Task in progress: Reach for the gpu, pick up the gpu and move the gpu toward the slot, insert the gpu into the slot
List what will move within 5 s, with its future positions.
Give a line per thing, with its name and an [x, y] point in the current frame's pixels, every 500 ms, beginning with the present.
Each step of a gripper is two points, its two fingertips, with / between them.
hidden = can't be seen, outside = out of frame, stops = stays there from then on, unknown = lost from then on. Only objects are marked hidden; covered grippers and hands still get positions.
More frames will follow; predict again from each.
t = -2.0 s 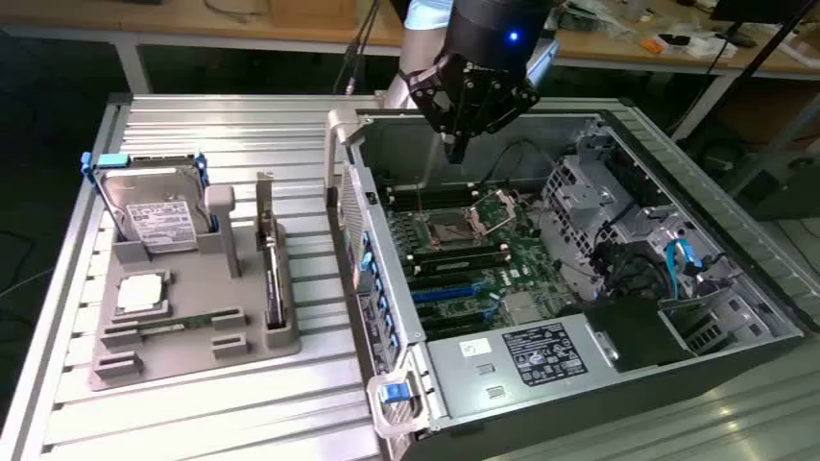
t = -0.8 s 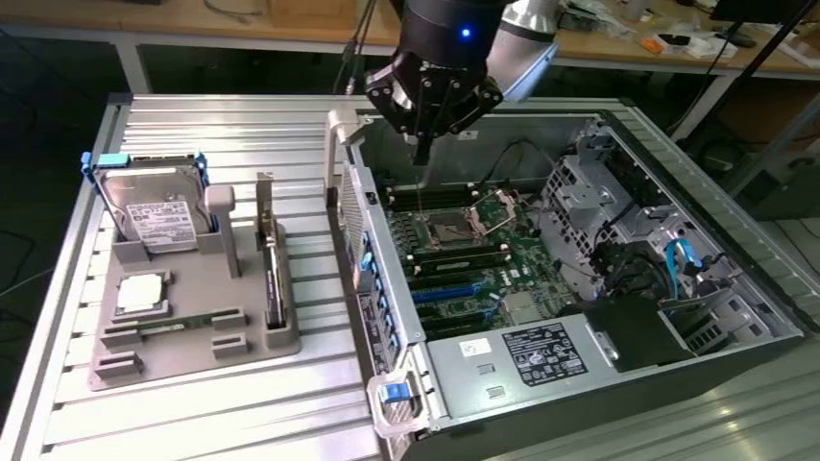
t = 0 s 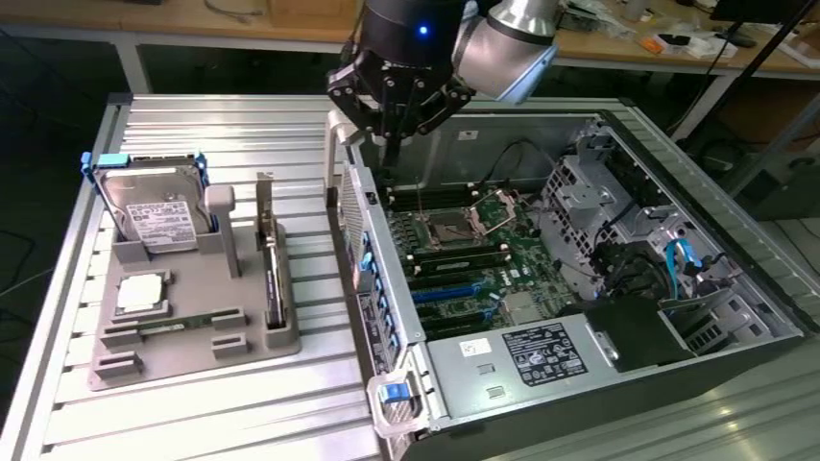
black two-finger gripper: [386, 165]/[393, 165] [365, 166]/[373, 166] [346, 167]/[355, 167] [325, 168]/[334, 168] [304, 169]/[313, 169] [287, 170]/[297, 170] [271, 171]/[281, 171] [255, 172]/[265, 172] [238, 173]/[249, 173] stops

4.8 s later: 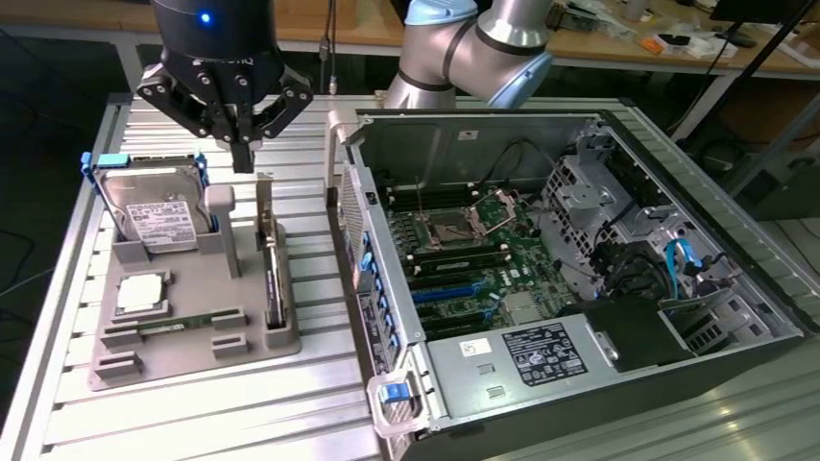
black two-finger gripper: [238, 173]/[249, 173] [228, 172]/[260, 172] [218, 171]/[270, 171] [211, 174]/[275, 174] [214, 184]/[277, 183] [216, 194]/[277, 193] [217, 203]/[277, 201] [218, 211]/[278, 207] [219, 215]/[278, 211] [221, 228]/[279, 223] [228, 244]/[284, 238]

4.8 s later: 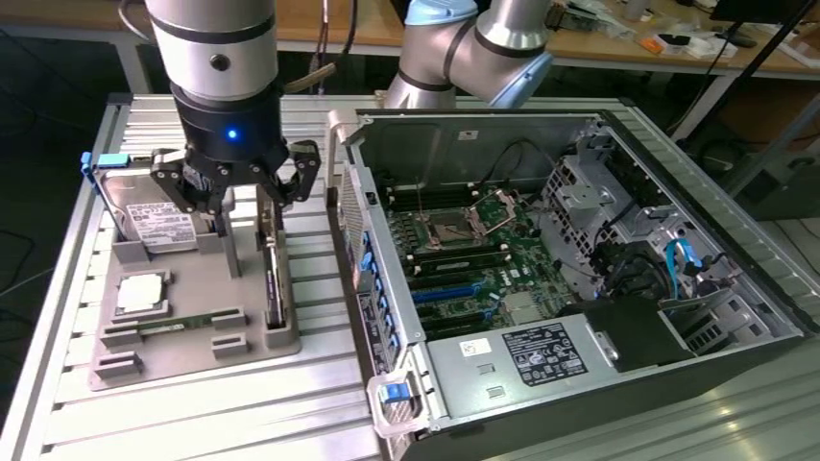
black two-finger gripper: [222, 236]/[279, 230] [236, 257]/[291, 250] [251, 278]/[304, 270] [250, 278]/[302, 271] [249, 279]/[300, 271] [244, 279]/[295, 271] [241, 279]/[292, 271] [243, 279]/[294, 271] [249, 279]/[291, 272] [255, 278]/[286, 273] [261, 278]/[281, 274]

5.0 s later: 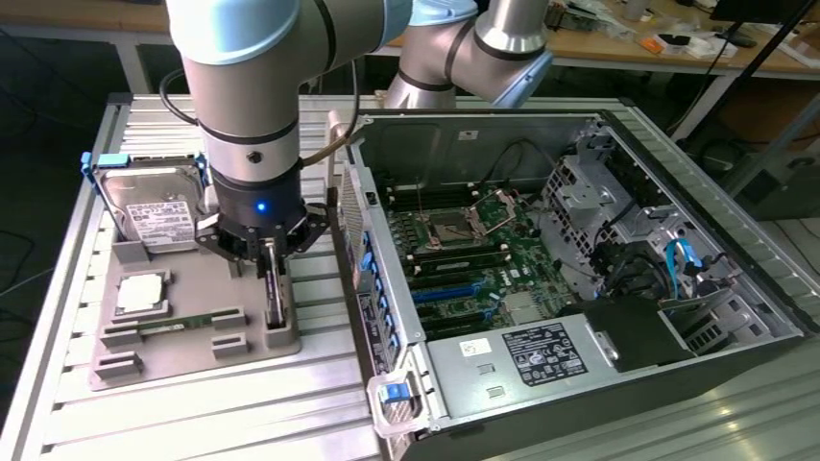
graphics card: [270, 261] [269, 256] [269, 250] [268, 245] [267, 239] [265, 222] [263, 202] [261, 181] [259, 160] [259, 143] [262, 134]
black two-finger gripper: [261, 278]/[281, 274] [260, 271]/[280, 268] [259, 265]/[279, 261] [258, 259]/[279, 255] [256, 252]/[278, 248] [254, 234]/[277, 230] [250, 213]/[276, 210] [247, 190]/[275, 187] [244, 166]/[273, 163] [243, 148]/[273, 145] [246, 139]/[276, 136]

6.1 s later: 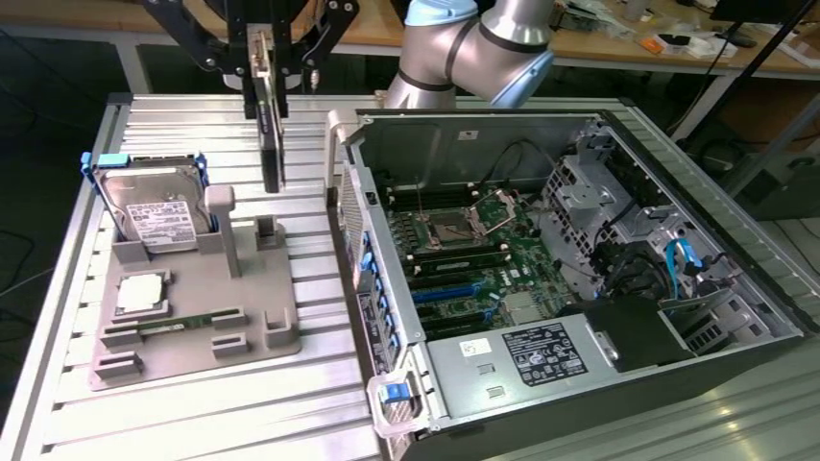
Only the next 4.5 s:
graphics card: [268, 113] [288, 113] [307, 113] [325, 114] [342, 115] [358, 116] [374, 118] [390, 120] [406, 122] [415, 123]
black two-finger gripper: [251, 119]/[283, 117] [271, 119]/[302, 117] [291, 119]/[320, 117] [308, 119]/[337, 116] [325, 119]/[353, 115] [342, 119]/[370, 115] [360, 119]/[386, 114] [377, 119]/[403, 114] [394, 119]/[419, 113] [405, 119]/[429, 113]

